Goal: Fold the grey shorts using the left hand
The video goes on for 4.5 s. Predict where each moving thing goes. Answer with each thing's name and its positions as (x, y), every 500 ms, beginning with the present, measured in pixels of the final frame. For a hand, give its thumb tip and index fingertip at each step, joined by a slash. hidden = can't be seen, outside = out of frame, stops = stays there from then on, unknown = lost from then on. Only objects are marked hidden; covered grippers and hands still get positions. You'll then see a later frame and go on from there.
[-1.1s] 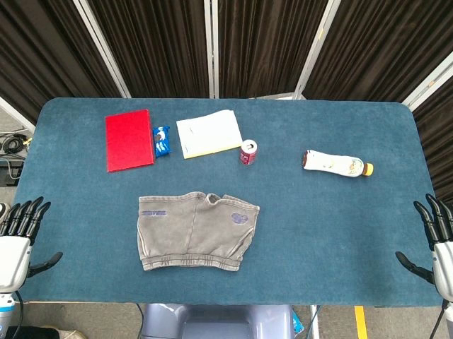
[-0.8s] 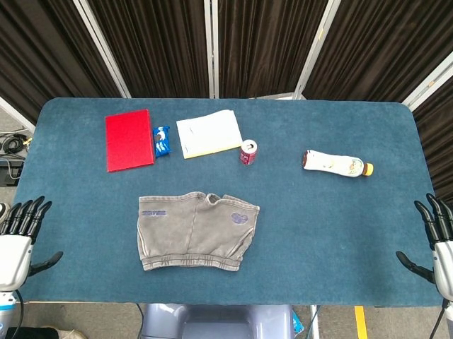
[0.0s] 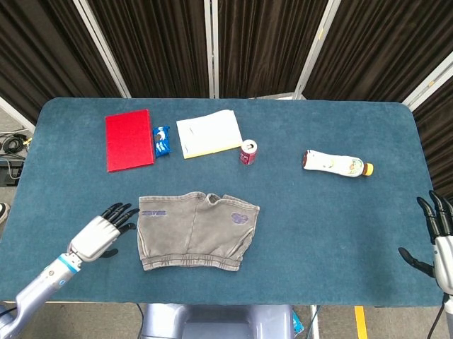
grey shorts: (196, 231) (196, 231) (196, 231) (192, 231) (158, 233) (149, 232) (166, 233) stops
left robot hand: (118, 251)/(135, 227) (141, 251)/(159, 234) (152, 244)/(162, 237) (146, 243)/(154, 237) (111, 242)/(119, 237) (114, 242)/(121, 237) (160, 252)/(165, 251) (183, 261)/(194, 262) (186, 256)/(213, 248) (141, 230)/(159, 200)
right robot hand: (399, 249)/(418, 198) (397, 249)/(414, 198) (399, 249)/(416, 198) (399, 249)/(417, 198) (399, 249)/(418, 198) (401, 249)/(422, 198) (404, 248)/(426, 197) (405, 248)/(427, 196) (404, 249)/(426, 197) (402, 251)/(423, 199)

